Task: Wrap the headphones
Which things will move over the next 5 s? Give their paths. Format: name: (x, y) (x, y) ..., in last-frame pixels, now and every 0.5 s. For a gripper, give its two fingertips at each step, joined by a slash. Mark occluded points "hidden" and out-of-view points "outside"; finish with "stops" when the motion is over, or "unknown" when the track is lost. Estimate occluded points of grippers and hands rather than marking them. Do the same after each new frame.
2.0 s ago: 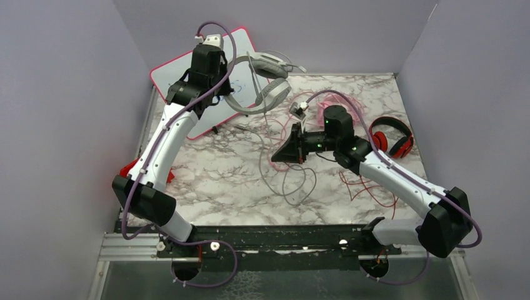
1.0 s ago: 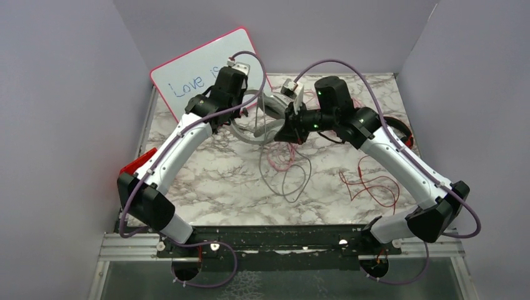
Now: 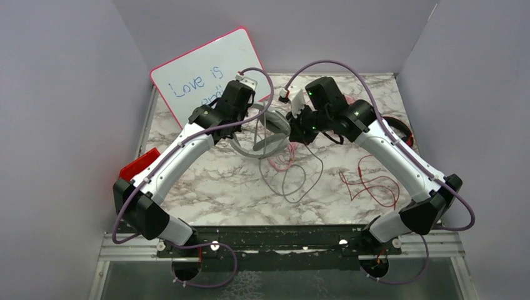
grey headphones with cable: (261, 132) (260, 144) (258, 154) (255, 163) stops
robot's left gripper: (232, 120)/(233, 121) (235, 139)/(236, 140) (231, 159)/(232, 159) stops
robot's right gripper: (292, 137)/(292, 137) (275, 141)/(275, 141) (269, 150)/(272, 147) (305, 130)/(322, 128) (315, 183)/(333, 187) (325, 182)/(339, 185) (331, 182)/(331, 182) (318, 152)/(319, 152) (306, 152)/(319, 150) (305, 169)/(319, 178) (311, 171)/(316, 178)

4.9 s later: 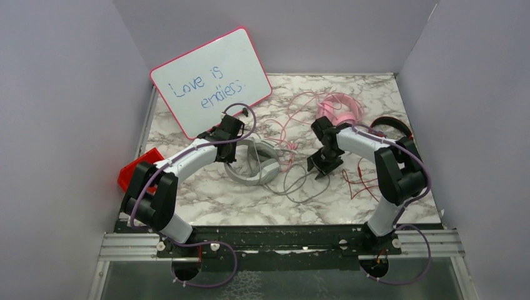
grey headphones with cable: (253, 162) (253, 162) (254, 159) (254, 153) (257, 138) (260, 139) (265, 137) (276, 136) (280, 134) (281, 136) (280, 140)
robot's left gripper: (227, 159)/(228, 159) (227, 159)/(228, 159) (228, 159)/(228, 159) (226, 155)/(227, 155) (229, 130)/(230, 130) (233, 131)/(234, 132) (240, 129)/(240, 129) (254, 123)/(255, 124) (258, 127)/(259, 127) stops
robot's right gripper: (310, 170)/(317, 178) (311, 173)/(312, 173) (302, 174)/(302, 174) (300, 160)/(300, 159) (293, 125)/(293, 125) (293, 111)/(294, 110) (279, 107)/(279, 107) (267, 103)/(267, 103) (264, 100)/(264, 99) (264, 98)/(265, 98) (274, 97)/(275, 97)

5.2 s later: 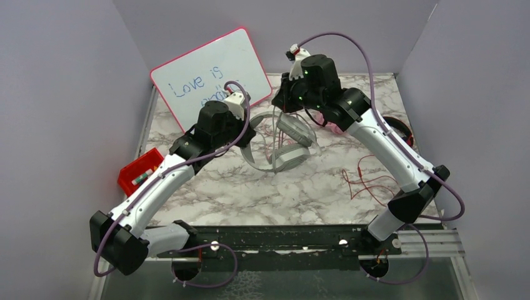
grey headphones with cable: (279, 142) (276, 145) (276, 147) (274, 142) (272, 116) (272, 99) (271, 92) (270, 87) (268, 82) (261, 76) (256, 70)
robot's left gripper: (256, 133)/(257, 133) (253, 135)/(254, 136) (253, 136)/(253, 136) (250, 132)/(251, 133) (249, 113)/(249, 113) (247, 96)/(248, 96) (245, 90)/(246, 90) (244, 83)/(245, 83) (244, 81)/(245, 81) (232, 77)/(233, 76) (222, 69)/(223, 69)
robot's right gripper: (275, 100)/(276, 100) (279, 106)/(280, 106) (276, 112)/(277, 112) (279, 108)/(282, 107) (302, 101)/(313, 101) (297, 133)/(306, 133) (276, 134)/(280, 129) (271, 128)/(271, 127) (267, 127)/(267, 126) (278, 142)/(278, 141) (275, 145)/(275, 145)

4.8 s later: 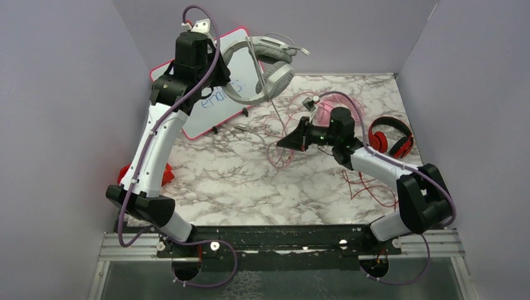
grey headphones with cable: (258, 70) (253, 71) (256, 92) (261, 122) (263, 132) (263, 142) (253, 133) (251, 125) (254, 121) stops
robot's left gripper: (227, 71)/(228, 71) (220, 70)/(221, 70) (225, 88)/(225, 88) (240, 114)/(241, 115) (240, 121)/(241, 121) (241, 138)/(242, 138) (230, 132)/(231, 132) (230, 123)/(230, 123) (230, 119)/(231, 119) stops
robot's right gripper: (277, 144)/(277, 144) (267, 146)/(267, 146) (266, 141)/(266, 141) (274, 143)/(274, 142) (268, 132)/(269, 131) (261, 111)/(277, 103) (322, 87)/(344, 85) (305, 158)/(320, 160) (294, 172)/(305, 175) (294, 164)/(302, 169) (289, 167)/(293, 173)

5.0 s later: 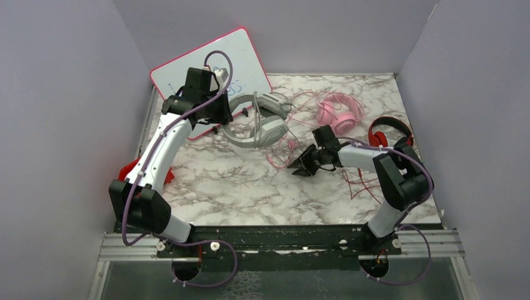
grey headphones with cable: (256, 120) (256, 119) (256, 119) (253, 115) (234, 66) (207, 30) (203, 27) (208, 40) (228, 69) (254, 116) (264, 137)
robot's left gripper: (232, 119)/(233, 119) (232, 118)/(233, 118) (233, 118)/(233, 118) (228, 114)/(229, 114) (199, 68)/(200, 68) (169, 36)/(170, 36) (157, 25)/(157, 24) (168, 40)/(169, 40) (194, 72)/(195, 72) (231, 113)/(231, 113) (250, 133)/(251, 133)
robot's right gripper: (289, 167)/(293, 173) (292, 164)/(296, 171) (289, 162)/(291, 165) (303, 167)/(304, 167) (326, 162)/(326, 162) (334, 162)/(334, 162) (340, 158)/(341, 158) (358, 132)/(358, 132) (382, 93)/(383, 93) (371, 62)/(372, 62) (356, 39)/(356, 39)

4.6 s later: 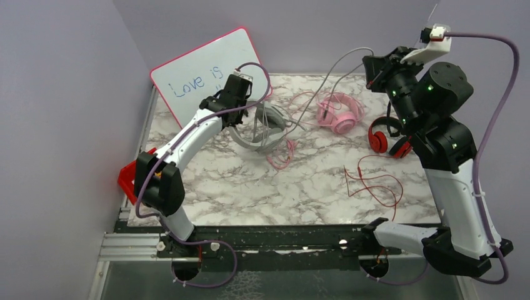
grey headphones with cable: (259, 126) (265, 140) (272, 154) (277, 142) (283, 109) (289, 76) (291, 47) (285, 31) (282, 20) (280, 25) (279, 28)
robot's left gripper: (234, 117)/(234, 117) (251, 137)/(251, 137) (253, 141)/(254, 142) (257, 135)/(258, 136) (255, 97)/(255, 98) (256, 65)/(257, 65) (252, 33)/(253, 33) (242, 16)/(243, 17) outside/(234, 0) (235, 6)/(237, 6) (231, 6)/(232, 6)
robot's right gripper: (369, 56)/(369, 56) (351, 38)/(352, 38) (328, 45)/(329, 45) (318, 68)/(319, 68) (306, 101)/(307, 101) (288, 118)/(288, 119) (278, 112)/(279, 112) (279, 108)/(288, 101) (276, 103)/(291, 90) (263, 127)/(263, 108) (261, 125)/(260, 121)

